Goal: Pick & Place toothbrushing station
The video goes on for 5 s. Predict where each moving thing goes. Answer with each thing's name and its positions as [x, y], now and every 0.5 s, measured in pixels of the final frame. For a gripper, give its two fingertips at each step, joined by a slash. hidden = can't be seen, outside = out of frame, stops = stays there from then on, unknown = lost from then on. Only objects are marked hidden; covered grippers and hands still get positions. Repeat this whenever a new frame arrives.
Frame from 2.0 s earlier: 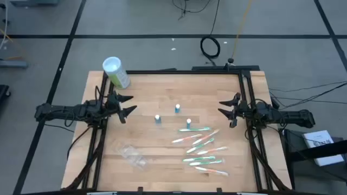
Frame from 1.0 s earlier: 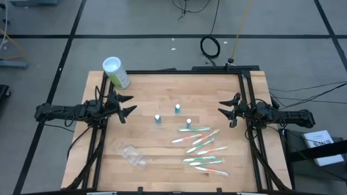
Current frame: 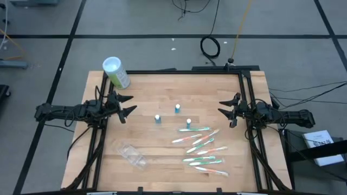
robot's right gripper: [217, 111]/[218, 105] [217, 111]/[218, 105] [217, 111]/[218, 105] [217, 111]/[218, 105] [217, 111]/[218, 106] [218, 111]/[218, 106] [213, 119]/[214, 111] [214, 139]/[213, 130] [220, 152]/[219, 143] [229, 154]/[229, 145] [228, 164]/[226, 155]

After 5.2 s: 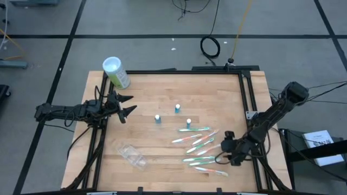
orange toothbrush: [211, 149] [208, 138] [207, 137] [206, 142] [206, 142] [217, 139] [217, 122] [214, 113] [214, 113] [213, 113] [209, 107]
robot's right gripper: [223, 157]/[222, 148] [213, 137]/[214, 128] [210, 131]/[213, 124] [213, 147]/[213, 139] [209, 147]/[206, 139] [222, 144]/[221, 137] [215, 124]/[216, 117] [212, 119]/[215, 113] [214, 120]/[218, 114] [218, 118]/[219, 118] [214, 108]/[214, 107]

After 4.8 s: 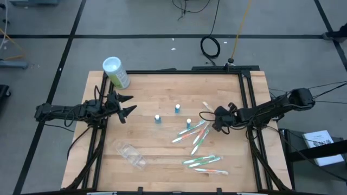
orange toothbrush: [214, 112] [202, 101] [194, 107] [187, 112] [182, 113] [183, 115] [182, 115] [172, 113] [145, 115] [132, 131] [127, 138]
robot's left gripper: [134, 97]/[137, 106] [134, 97]/[137, 106] [133, 94]/[136, 102] [142, 99]/[143, 108] [169, 105]/[169, 118] [176, 102]/[177, 115] [176, 110]/[176, 115] [166, 105]/[166, 106] [139, 115]/[139, 115] [130, 122]/[130, 123] [126, 132]/[126, 132]
robot's right gripper: [217, 114]/[217, 113] [204, 105]/[204, 104] [191, 114]/[191, 114] [189, 113]/[189, 112] [184, 114]/[184, 114] [184, 117]/[184, 117] [184, 117]/[184, 117] [185, 120]/[185, 113] [194, 110]/[196, 100] stops

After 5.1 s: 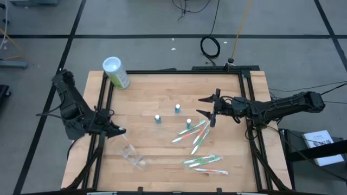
orange toothbrush: [126, 139] [121, 140] [119, 141] [123, 145] [124, 147] [127, 145] [127, 145] hidden hidden [124, 144] [123, 142]
robot's left gripper: [126, 132]/[126, 132] [121, 133]/[121, 133] [121, 134]/[121, 134] [124, 138]/[125, 138] [125, 138]/[126, 140] [125, 130]/[127, 136] [128, 125]/[129, 131] [143, 145]/[144, 150] [132, 141]/[134, 144] [130, 132]/[133, 135] [141, 116]/[142, 121]

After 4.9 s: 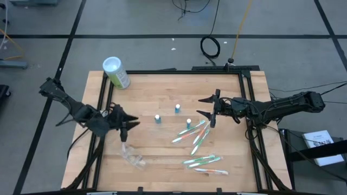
orange toothbrush: [211, 172] [211, 172] [211, 172] [211, 172] [211, 172] [211, 172] [211, 172] [213, 170] [211, 162] [205, 148] [204, 142]
green toothbrush: [205, 162] [205, 162] [205, 162] [205, 162] [205, 162] [205, 162] [207, 162] [207, 162] [208, 162] [203, 157] [201, 155]
robot's left gripper: [140, 117]/[141, 122] [160, 133]/[159, 139] [161, 121]/[161, 127] [161, 115]/[160, 119] stops
robot's right gripper: [196, 110]/[198, 101] [196, 114]/[197, 104] [203, 134]/[201, 124] [214, 159]/[212, 149] [214, 171]/[213, 162] [212, 174]/[210, 165] [207, 185]/[205, 177] [222, 177]/[223, 170] [223, 153]/[224, 149] [210, 143]/[211, 140] [202, 149]/[204, 143]

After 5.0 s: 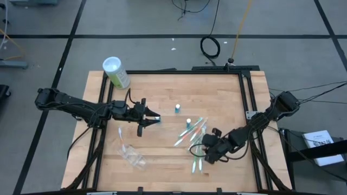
orange toothbrush: [204, 142] [204, 142] [205, 140] [206, 134] [201, 113] [189, 105] [188, 105] [187, 105] [187, 105] [176, 105] [152, 111]
green toothbrush: [201, 155] [201, 155] [201, 157] [202, 162] stops
robot's left gripper: [160, 116]/[160, 121] [160, 116]/[160, 121] [160, 116]/[160, 121] [160, 116]/[160, 121] [161, 110]/[161, 116] [164, 96]/[164, 106] [176, 94]/[177, 105] [181, 94]/[182, 105] [181, 99]/[181, 101] [173, 95]/[173, 95] [145, 106]/[145, 106]
robot's right gripper: [202, 149]/[204, 143] [204, 151]/[206, 145] [209, 147]/[210, 145] [210, 137]/[211, 137] [203, 111]/[204, 110] [185, 105]/[185, 104] [184, 104]/[184, 103] [184, 105]/[184, 104] [184, 105]/[184, 104] [189, 106]/[190, 100] [202, 99]/[206, 91]

